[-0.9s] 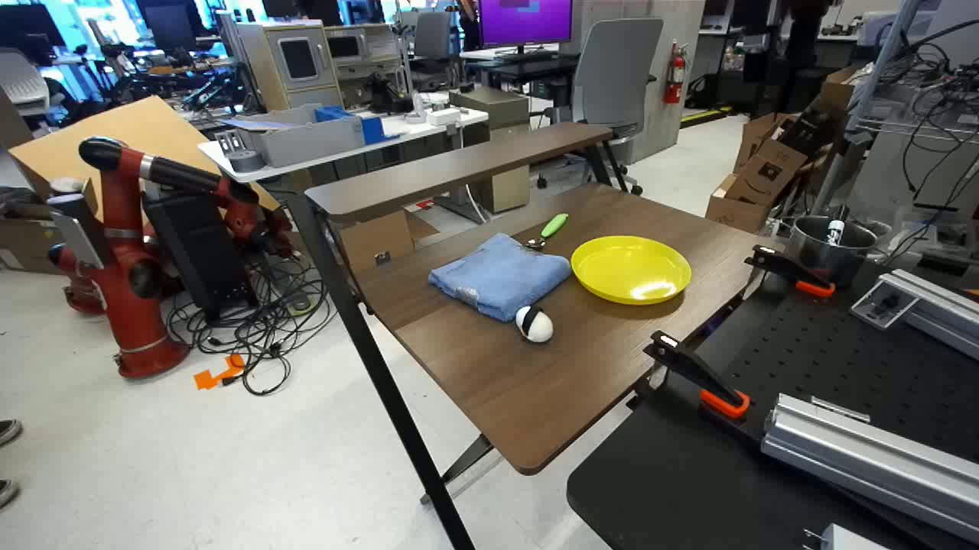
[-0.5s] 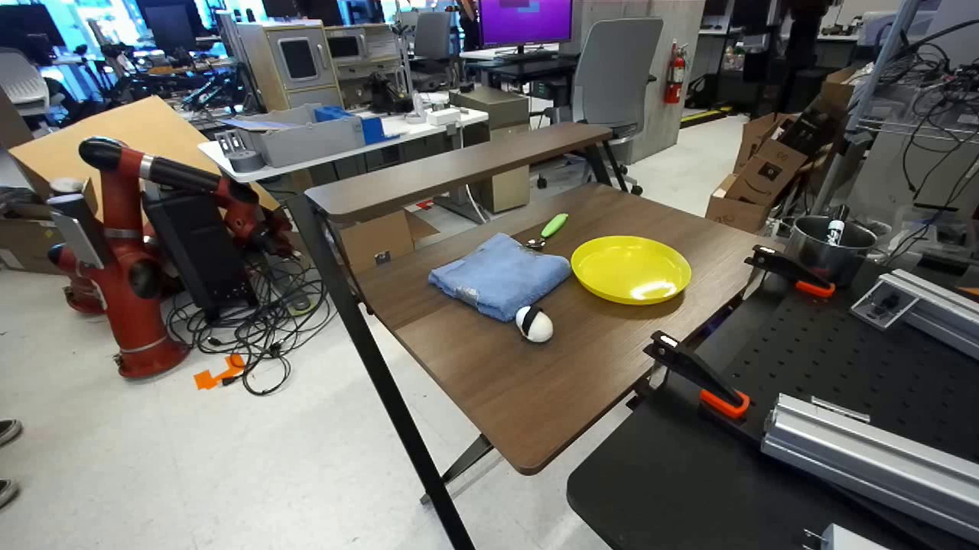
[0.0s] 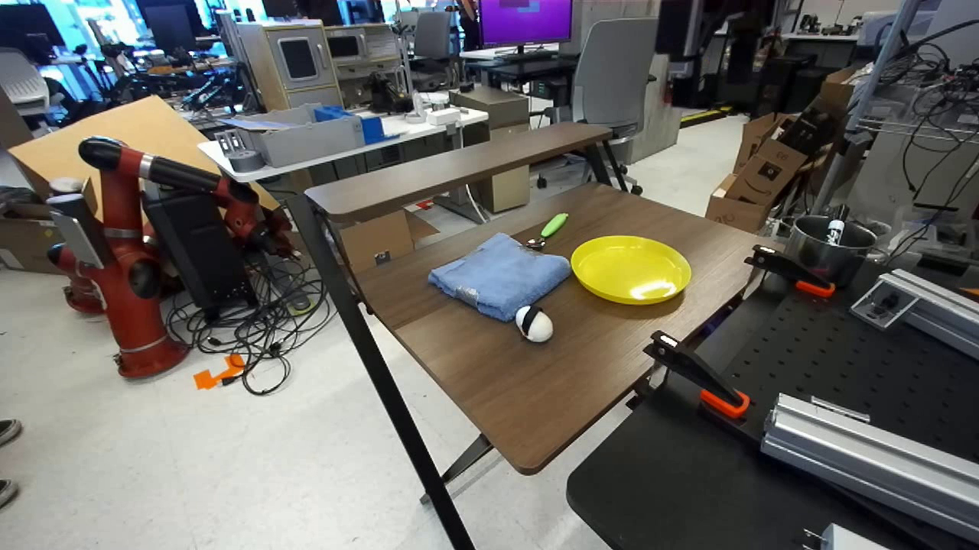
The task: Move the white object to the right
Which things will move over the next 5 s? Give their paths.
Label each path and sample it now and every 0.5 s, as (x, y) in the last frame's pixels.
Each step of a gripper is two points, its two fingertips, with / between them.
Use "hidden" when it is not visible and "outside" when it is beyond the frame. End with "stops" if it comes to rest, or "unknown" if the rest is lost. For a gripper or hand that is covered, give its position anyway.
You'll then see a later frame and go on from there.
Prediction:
white ball with black stripe: (534, 324) (534, 324) (534, 324) (534, 324) (534, 324) (534, 324) (532, 319) (537, 283) (570, 223) (624, 178) (633, 164)
gripper: (739, 81)/(690, 103) (633, 142)/(579, 166) (587, 202)/(535, 227) (559, 252)/(511, 283) (557, 293)/(514, 329) (546, 316)/(525, 336) (537, 315)/(530, 323) (534, 295)/(527, 303) (574, 220)/(568, 227) (635, 176)/(630, 181) (644, 160)/(639, 163)

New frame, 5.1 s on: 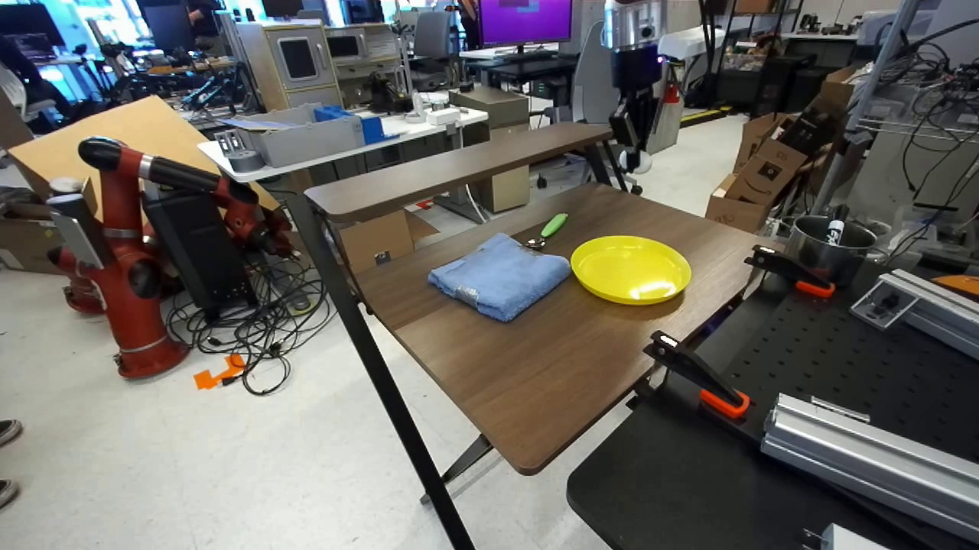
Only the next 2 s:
white ball with black stripe: (635, 160) (627, 186) (627, 205) stops
gripper: (640, 162)/(636, 166) (631, 187)/(627, 190) (632, 206)/(628, 209) (634, 199)/(619, 209) (641, 176)/(618, 190)

